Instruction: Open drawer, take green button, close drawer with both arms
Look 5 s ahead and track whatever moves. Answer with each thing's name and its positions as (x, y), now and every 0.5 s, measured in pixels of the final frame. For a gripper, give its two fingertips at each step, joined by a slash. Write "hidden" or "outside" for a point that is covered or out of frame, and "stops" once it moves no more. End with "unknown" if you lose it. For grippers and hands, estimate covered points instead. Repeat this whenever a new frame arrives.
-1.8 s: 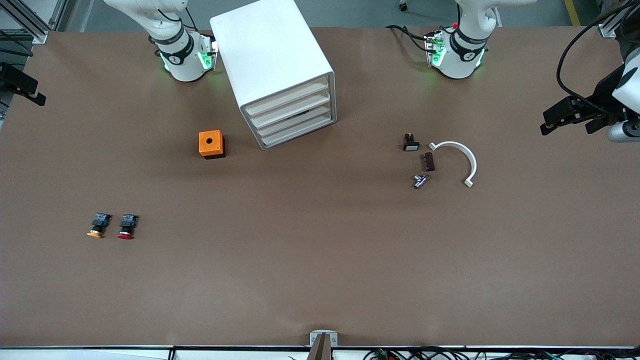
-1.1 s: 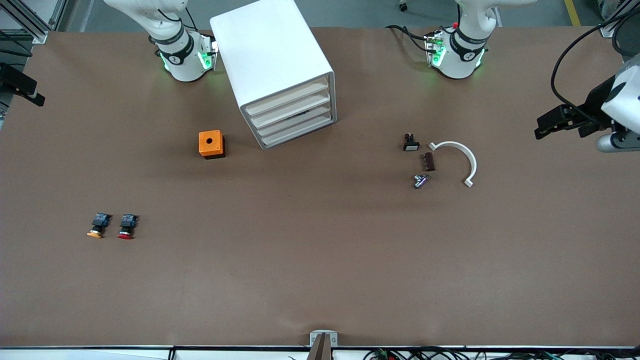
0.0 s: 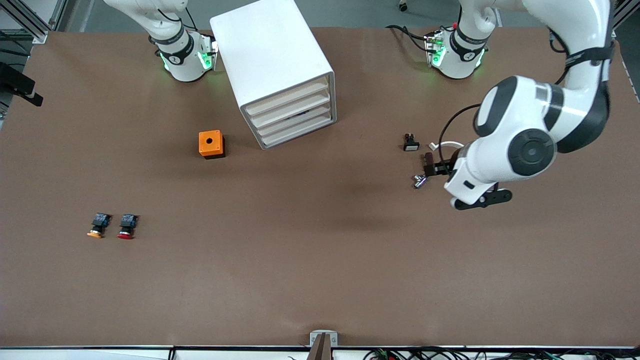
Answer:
robot's left gripper: (431, 170)/(464, 164) (403, 179)/(433, 169) (383, 181)/(410, 166) (363, 182)/(384, 162) (340, 175)/(352, 149) (327, 170)/(332, 143) (317, 157)/(321, 132) (319, 141)/(322, 119) (319, 126)/(321, 112) (320, 115)/(322, 102) (317, 108)/(318, 100)

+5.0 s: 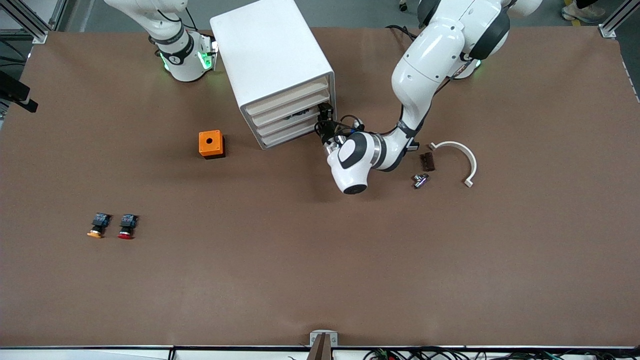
white drawer: (287, 103) (287, 103) (287, 103) (290, 110) (296, 125) (301, 137) stops
green push button: (299, 112) (299, 112) (299, 112) (301, 120) (308, 136) (315, 149) (316, 154) stops
robot's left gripper: (317, 109)/(318, 100) (317, 105)/(318, 101) (318, 106)/(318, 103) (321, 115)/(321, 111) (327, 133)/(327, 129) (335, 147)/(335, 143) (335, 159)/(336, 145) (333, 172)/(337, 150) (333, 180)/(342, 155) (344, 198)/(359, 172) (370, 204)/(391, 183)
robot's right gripper: outside/(34, 109) outside/(36, 121) (16, 138)/(54, 139) (20, 154)/(54, 157) (13, 165)/(46, 169) (32, 184)/(62, 189) (43, 190)/(72, 195) (71, 189)/(95, 200) (154, 171)/(174, 191) (239, 145)/(253, 169) (289, 138)/(304, 160)

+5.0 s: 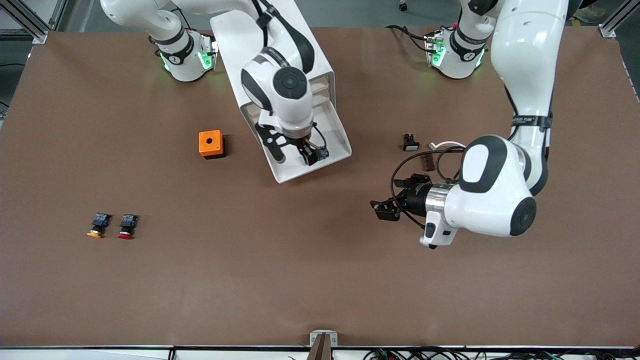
green push button: (316, 155) (316, 155) (316, 155) (315, 155) (294, 166) (272, 176) (243, 189) (185, 212) (160, 222) (153, 223) (153, 224)
robot's left gripper: (371, 204)/(392, 184) (391, 206)/(417, 189) (376, 210)/(403, 194) (374, 211)/(401, 196) (386, 217)/(413, 201) (385, 216)/(412, 201) (374, 212)/(399, 195) (364, 212)/(388, 195) (343, 205)/(368, 191) (335, 198)/(359, 185) (324, 189)/(349, 178)
robot's right gripper: (291, 138)/(306, 161) (305, 140)/(321, 160) (309, 138)/(324, 159) (311, 141)/(325, 160) (315, 147)/(322, 156) (303, 147)/(310, 156) (237, 180)/(248, 188) (172, 208)/(183, 212) (154, 213)/(165, 215) (145, 217)/(156, 218) (149, 218)/(160, 219)

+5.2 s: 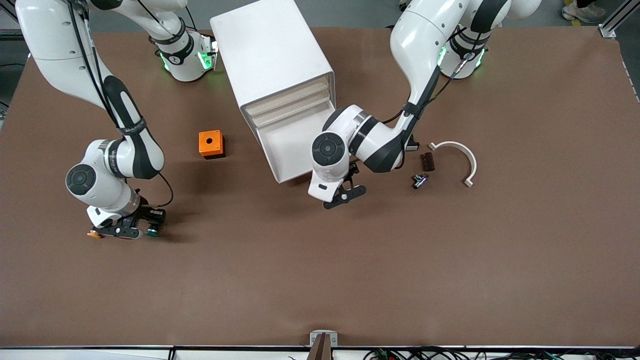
white drawer: (303, 142) (303, 142) (303, 142) (300, 136) (295, 122) (291, 113) (289, 107) stops
robot's left gripper: (322, 187)/(347, 176) (318, 183)/(343, 173) (314, 178)/(338, 168) (307, 171)/(332, 162) (296, 157)/(321, 150) (290, 148)/(314, 141) (285, 140)/(309, 133) (278, 134)/(302, 126) stops
robot's right gripper: (149, 219)/(160, 220) (135, 223)/(159, 225) (88, 208)/(119, 212) (35, 179)/(70, 185) (3, 160)/(42, 164) outside/(32, 155) outside/(34, 129) outside/(30, 105) (3, 115)/(44, 117) (3, 111)/(44, 113) (10, 112)/(50, 113)

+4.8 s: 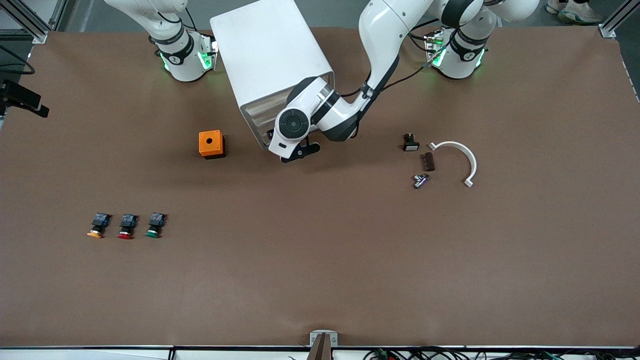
robot's left gripper: (277, 133)/(301, 124) (279, 145)/(303, 135) (305, 178)/(328, 163) (342, 208)/(363, 189) (362, 220)/(383, 200) (392, 211)/(418, 195) (443, 166)/(476, 158) (495, 121)/(529, 121) (513, 110)/(548, 110) (529, 127)/(566, 126) (538, 131)/(577, 130)
robot's right gripper: (5, 111)/(46, 113) (18, 108)/(58, 109) (20, 110)/(60, 110) (17, 111)/(58, 111) (15, 112)/(56, 111) (16, 113)/(56, 111) (17, 113)/(57, 112) stops

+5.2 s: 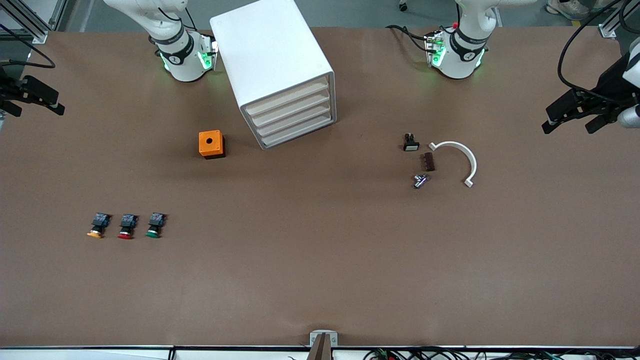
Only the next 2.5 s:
robot's left gripper: (545, 131)/(585, 131) (550, 135)/(590, 134) (550, 137)/(590, 136) (546, 146)/(587, 145) (544, 138)/(586, 137) (546, 139)/(588, 138)

